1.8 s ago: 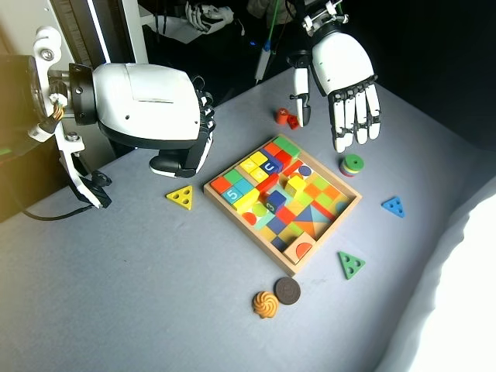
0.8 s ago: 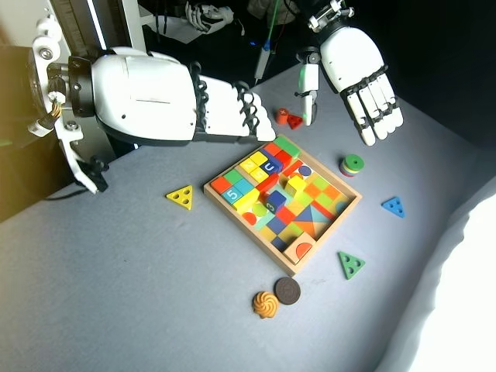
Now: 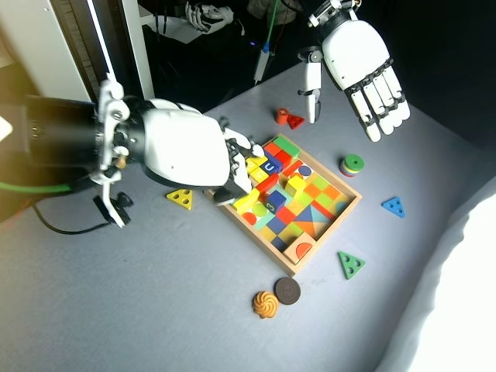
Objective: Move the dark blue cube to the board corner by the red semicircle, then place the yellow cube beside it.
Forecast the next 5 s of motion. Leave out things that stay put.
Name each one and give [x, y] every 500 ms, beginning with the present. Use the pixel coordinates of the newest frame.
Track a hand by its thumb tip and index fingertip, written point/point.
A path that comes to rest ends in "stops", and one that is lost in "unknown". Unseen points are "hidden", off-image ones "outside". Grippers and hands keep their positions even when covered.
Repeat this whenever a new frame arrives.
left robot hand: [208, 130]/[262, 153] [242, 155]/[268, 161] [258, 174]/[280, 172] [267, 189]/[287, 183] [266, 195]/[286, 190] [266, 200]/[284, 195] [266, 203]/[282, 198] [267, 204]/[282, 198] [266, 215]/[282, 209] [267, 226]/[284, 220] [269, 234]/[286, 228]
right robot hand: [312, 122]/[376, 140] [317, 119]/[381, 132] [313, 119]/[375, 133] [312, 119]/[374, 132] [314, 119]/[375, 132] [313, 119]/[374, 132] stops

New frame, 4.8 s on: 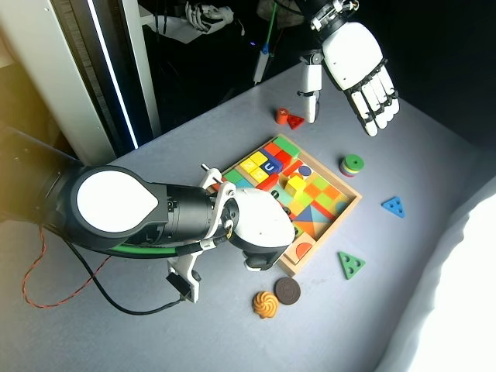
left robot hand: [269, 232]/[285, 226] [270, 236]/[287, 230] [271, 241]/[288, 235] [273, 236]/[290, 230] [274, 219]/[293, 212] [275, 201]/[296, 194] [280, 184]/[301, 177] [286, 179]/[306, 173] [285, 184]/[303, 178] [285, 188]/[301, 182] [283, 192]/[300, 186]

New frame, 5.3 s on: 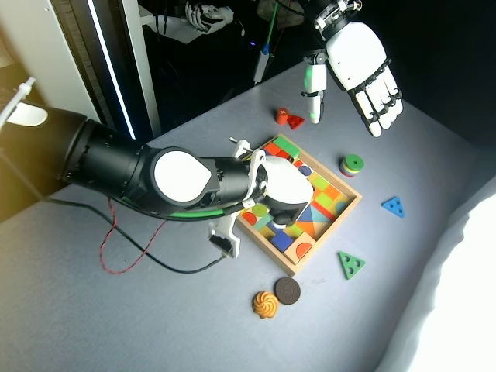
left robot hand: [283, 196]/[300, 191] [282, 211]/[299, 205] [283, 218]/[299, 212] [282, 222]/[298, 216] [283, 228]/[299, 223] [283, 233]/[299, 227] [282, 233]/[298, 228] [281, 233]/[298, 227] [282, 231]/[300, 226] [283, 225]/[301, 221] [284, 222]/[301, 218]

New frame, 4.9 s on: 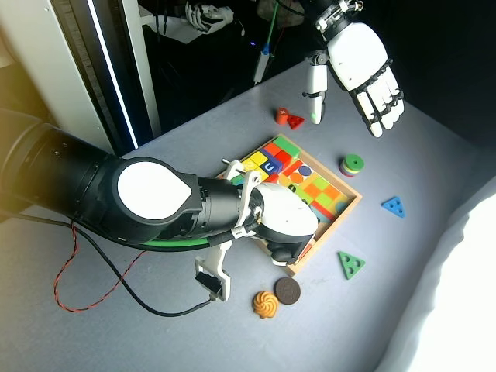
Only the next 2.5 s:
left robot hand: [284, 221]/[301, 217] [283, 224]/[300, 221] [282, 227]/[299, 224] [289, 223]/[309, 220] [284, 217]/[308, 214] [234, 213]/[262, 211]

